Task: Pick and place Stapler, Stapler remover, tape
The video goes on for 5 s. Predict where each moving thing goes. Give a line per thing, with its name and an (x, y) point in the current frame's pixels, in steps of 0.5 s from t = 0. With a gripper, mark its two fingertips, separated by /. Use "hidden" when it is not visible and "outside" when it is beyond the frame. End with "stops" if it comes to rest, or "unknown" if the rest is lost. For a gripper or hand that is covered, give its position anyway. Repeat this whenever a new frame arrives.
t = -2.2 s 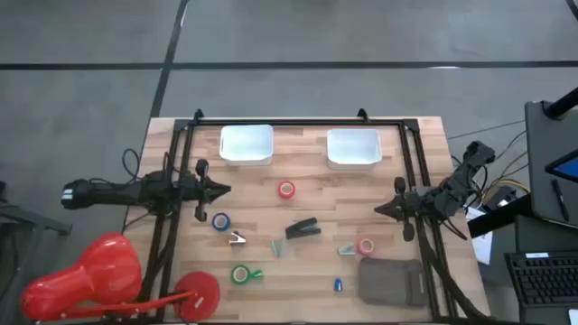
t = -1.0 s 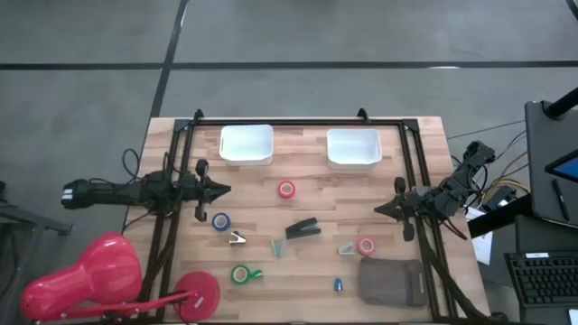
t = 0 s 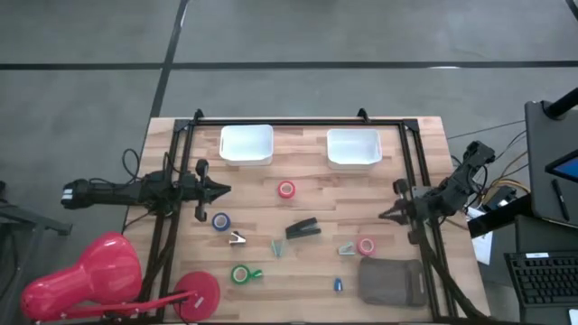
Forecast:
pink tape roll: (366, 246) (366, 246) (366, 246) (366, 246) (366, 246) (366, 246) (366, 246) (362, 240) (353, 213) (352, 174) (358, 143)
robot's right gripper: (379, 218)/(379, 218) (383, 204)/(383, 204) (369, 226)/(368, 223) (362, 226)/(363, 212) (367, 238)/(369, 226) (368, 239)/(369, 227) (369, 238)/(370, 228) (366, 230)/(367, 227) (349, 209)/(349, 207) (349, 160)/(349, 158) (364, 137)/(365, 135)

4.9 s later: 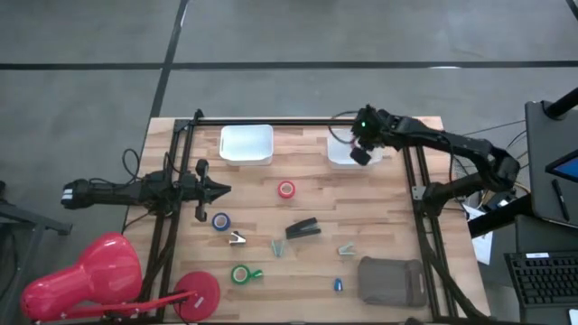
red tape roll: (286, 189) (286, 189) (286, 189) (286, 189) (286, 189) (286, 189) (286, 189) (286, 189) (288, 187) (300, 178) (326, 161)
robot's right gripper: (361, 139)/(362, 137) (365, 141)/(367, 139) (365, 142)/(367, 140) (365, 144)/(368, 139) (353, 143)/(358, 136) (309, 179)/(310, 172) (293, 192)/(292, 185) (288, 198)/(287, 190) (291, 196)/(291, 194) (302, 189)/(302, 187) (325, 168)/(326, 165)

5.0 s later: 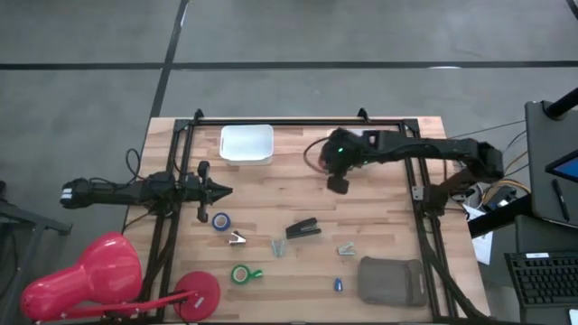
red tape roll: (326, 161) (352, 144) (361, 140) hidden hidden hidden hidden hidden hidden hidden (366, 142)
robot's right gripper: (325, 168)/(326, 165) (351, 148)/(352, 147) (356, 148)/(357, 147) (358, 146)/(360, 145) (359, 147)/(361, 145) (359, 147)/(361, 146) (359, 147)/(361, 145) (358, 146)/(364, 140) (343, 152)/(347, 146) (329, 178)/(329, 178) (326, 181)/(326, 181)

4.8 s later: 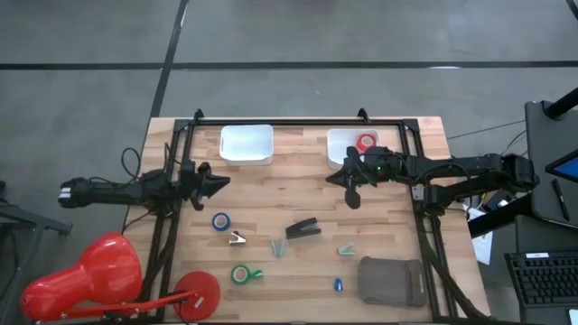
blue tape roll: (221, 221) (221, 221) (224, 220) (235, 213) (246, 207) (261, 198) (282, 184) (302, 171) (304, 168) (306, 170) (309, 172)
robot's left gripper: (233, 182)/(232, 183) (229, 190)/(233, 197) (215, 206)/(220, 213) (217, 209)/(222, 217) (227, 212)/(228, 213) (257, 175)/(259, 176) (276, 155)/(279, 157) (299, 156)/(301, 159) (299, 156)/(301, 159) (300, 160)/(302, 163) (304, 162)/(306, 165)
robot's right gripper: (326, 180)/(326, 180) (326, 181)/(326, 180) (326, 182)/(326, 182) (326, 182)/(326, 182) (326, 182)/(326, 182) (323, 182)/(323, 182) (321, 175)/(322, 168) (317, 177)/(319, 165) (310, 179)/(312, 167) stops

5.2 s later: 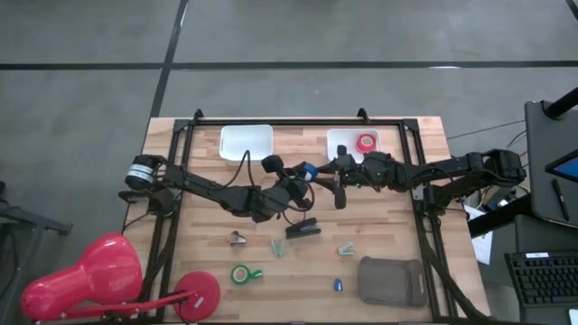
blue tape roll: (309, 172) (310, 167) (340, 143) (338, 146) (344, 146) (347, 145) (345, 144) (341, 145) (336, 148) (334, 145) (333, 144)
robot's left gripper: (305, 162)/(307, 165) (302, 165)/(309, 174) (292, 178)/(300, 188) (292, 189)/(298, 199) (292, 190)/(298, 201) (292, 190)/(298, 201) (292, 190)/(298, 201) (292, 190)/(298, 201) (291, 190)/(298, 201) (287, 191)/(293, 201) (269, 209)/(274, 220)
robot's right gripper: (311, 178)/(312, 171) (314, 172)/(315, 167) (340, 149)/(343, 145) (336, 151)/(340, 148) (342, 150)/(348, 145) (337, 145)/(343, 139) (353, 149)/(353, 148) (344, 143)/(344, 143) (342, 153)/(342, 153) (342, 146)/(342, 146) (337, 150)/(337, 150)

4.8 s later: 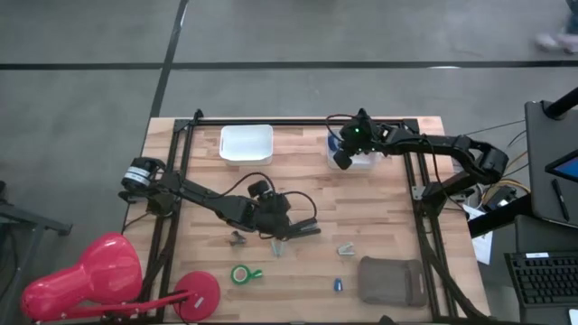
green tape roll: (240, 274) (240, 274) hidden hidden hidden hidden hidden hidden hidden (293, 230) (296, 224)
robot's left gripper: (280, 198)/(286, 209) (260, 233)/(264, 244) (244, 268)/(250, 279) (243, 271)/(249, 281) (244, 275)/(251, 284) (244, 278)/(251, 288) (246, 279)/(248, 283) (261, 260)/(263, 263) (285, 232)/(286, 236) (295, 238)/(295, 242) (300, 232)/(299, 237)
robot's right gripper: (338, 147)/(338, 147) (337, 149)/(337, 149) (339, 148)/(339, 148) (336, 152)/(336, 152) (336, 152)/(336, 152) (335, 153)/(335, 153) (333, 158)/(333, 158) (323, 168)/(323, 168) (316, 196)/(315, 194) (315, 216)/(308, 204) (310, 218)/(305, 204)

